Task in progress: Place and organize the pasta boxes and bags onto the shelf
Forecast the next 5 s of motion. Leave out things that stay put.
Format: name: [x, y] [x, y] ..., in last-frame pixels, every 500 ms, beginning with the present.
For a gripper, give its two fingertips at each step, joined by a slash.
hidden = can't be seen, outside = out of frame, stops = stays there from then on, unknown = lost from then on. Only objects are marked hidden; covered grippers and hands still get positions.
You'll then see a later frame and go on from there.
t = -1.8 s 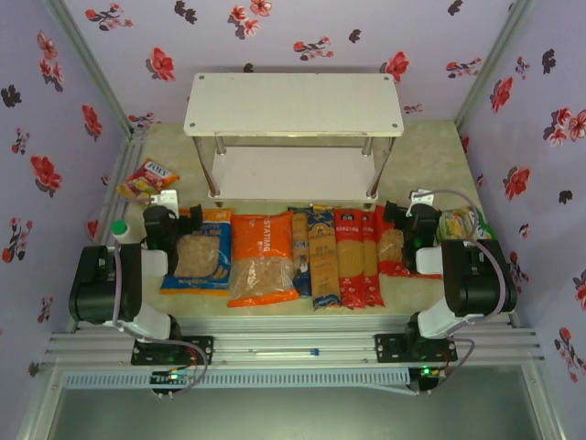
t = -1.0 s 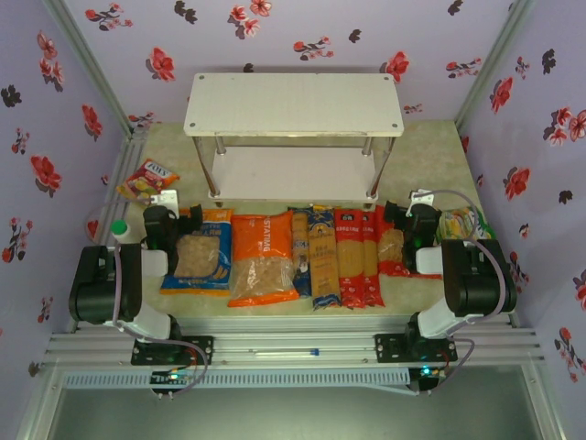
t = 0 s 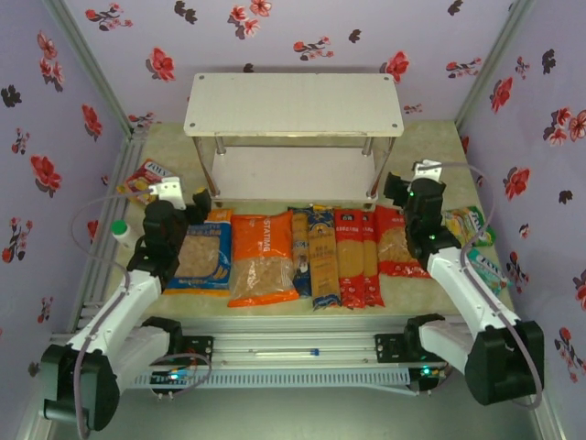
spaghetti bag with dark blue and gold ends: [323, 258] [323, 258] [323, 258] [323, 258] [320, 257] [325, 255] [338, 226] [346, 194] [347, 178] [348, 172] [349, 167]
robot's left gripper: [178, 191]/[202, 189] [208, 218]/[232, 218] [213, 222]/[238, 221] [213, 223]/[237, 221] [209, 222]/[233, 220] [210, 222]/[233, 220] [210, 222]/[233, 220] stops
robot's right gripper: [398, 175]/[428, 181] [349, 225]/[378, 224] [323, 261]/[351, 257] [308, 274]/[336, 268] [310, 275]/[330, 273] [321, 272]/[329, 272] [339, 247]/[347, 247] [342, 205]/[350, 205] [341, 193]/[349, 193] [346, 185]/[353, 184] [341, 182]/[357, 182]

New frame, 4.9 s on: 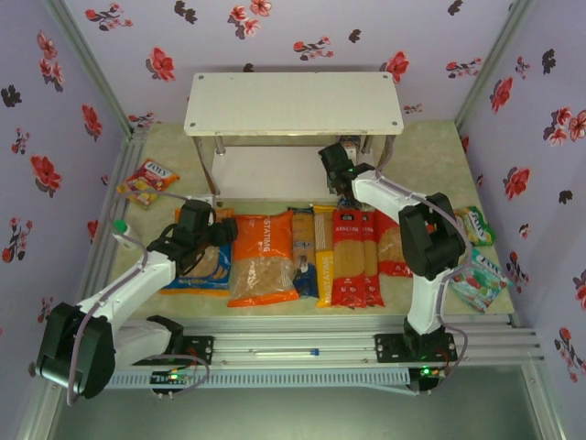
robot's left gripper: [208, 226]/[231, 224] [213, 229]/[235, 229] [236, 233]/[257, 238] [285, 245]/[306, 253] [295, 259]/[317, 265] [294, 261]/[317, 266] [295, 261]/[311, 265] [295, 261]/[307, 263] [287, 257]/[287, 257] [291, 265]/[301, 267] [288, 267]/[314, 272]
robot's right gripper: [342, 183]/[356, 182] [338, 180]/[361, 180] [338, 181]/[365, 180] [347, 208]/[375, 209] [350, 218]/[379, 220] [350, 220]/[380, 222] [349, 218]/[379, 220] stops

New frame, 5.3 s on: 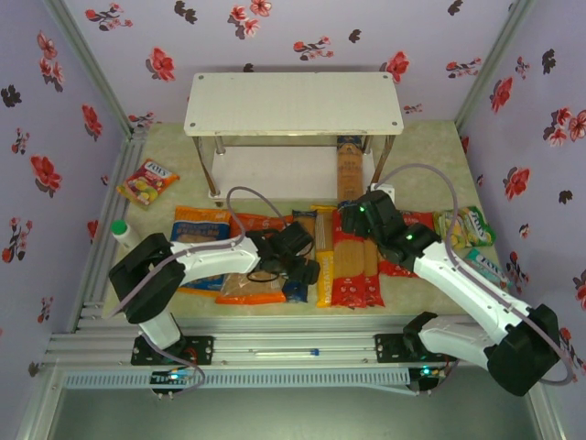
blue spaghetti bag: [299, 257] [300, 257] [304, 254] [288, 251] [296, 221] [303, 190] [309, 177] [314, 168] [318, 163] stops
robot's left gripper: [286, 268]/[312, 275] [288, 270]/[312, 277] [299, 272]/[302, 272] [281, 267]/[285, 267] [279, 232]/[284, 233] [297, 204]/[302, 205] [304, 182]/[309, 182] [311, 179]/[315, 180] [309, 178]/[322, 178] [315, 175]/[330, 176] [323, 172]/[338, 172]

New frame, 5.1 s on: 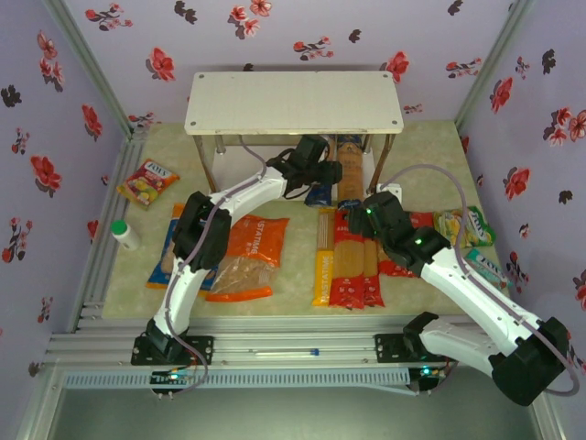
red spaghetti bag: [348, 258] [348, 258] [348, 258] [348, 258] [353, 259] [345, 253] [315, 237] [299, 215] [293, 189] [289, 167] [293, 164]
robot's left gripper: [323, 172]/[338, 172] [289, 188]/[306, 191] [260, 224]/[279, 228] [248, 226]/[268, 229] [240, 229]/[260, 231] [230, 225]/[251, 226] [224, 222]/[245, 222] [221, 220]/[242, 220] [219, 221]/[241, 222] stops
robot's right gripper: [358, 214]/[390, 216] [356, 235]/[386, 237] [335, 265]/[365, 267] [336, 267]/[363, 271] [347, 269]/[355, 270] [352, 279]/[359, 280] [322, 275]/[328, 274] [294, 205]/[300, 205] [287, 182]/[293, 182] [289, 176]/[295, 176] [290, 173]/[298, 173]

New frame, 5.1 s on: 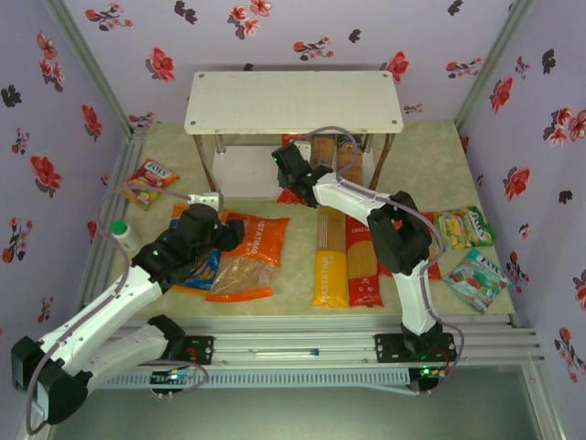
red spaghetti bag: [363, 258] [363, 258] [363, 258] [363, 258] [363, 258] [363, 258] [362, 257] [361, 253] [354, 248] [346, 243] [337, 237]
robot's left gripper: [216, 223]/[238, 223] [214, 223]/[240, 223] [214, 224]/[240, 224] [216, 232]/[241, 232] [222, 232]/[248, 233] [222, 231]/[248, 231] [221, 230]/[247, 230] [221, 231]/[247, 231] [222, 230]/[247, 230] [223, 227]/[248, 226] [223, 224]/[248, 223]
robot's right gripper: [290, 173]/[299, 174] [286, 170]/[307, 173] [288, 169]/[311, 171] [342, 216]/[368, 218] [358, 266]/[383, 270] [350, 272]/[378, 278] [349, 276]/[376, 282] [348, 276]/[363, 279] [358, 279]/[364, 280] [372, 287]/[379, 289] [356, 273]/[363, 273]

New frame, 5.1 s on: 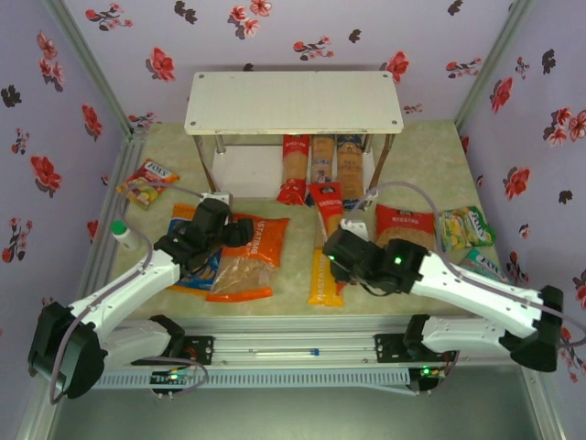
red spaghetti bag: [335, 236] [292, 189] [272, 171] [267, 168] stops
robot's left gripper: [222, 224]/[247, 224] [213, 226]/[238, 226] [209, 229]/[235, 228] [208, 231]/[234, 231] [206, 232]/[233, 232] [206, 231]/[232, 230] [232, 239]/[255, 241] [298, 256]/[323, 265] [312, 262]/[341, 268] [313, 263]/[343, 273] [314, 266]/[329, 271]
robot's right gripper: [337, 262]/[344, 262] [286, 207]/[292, 207] [265, 188]/[270, 189] [263, 182]/[269, 183] [259, 179]/[270, 180] [258, 178]/[272, 179] [288, 182]/[306, 182] [352, 201]/[381, 203] [362, 204]/[394, 208] [370, 204]/[403, 208] [372, 203]/[405, 208]

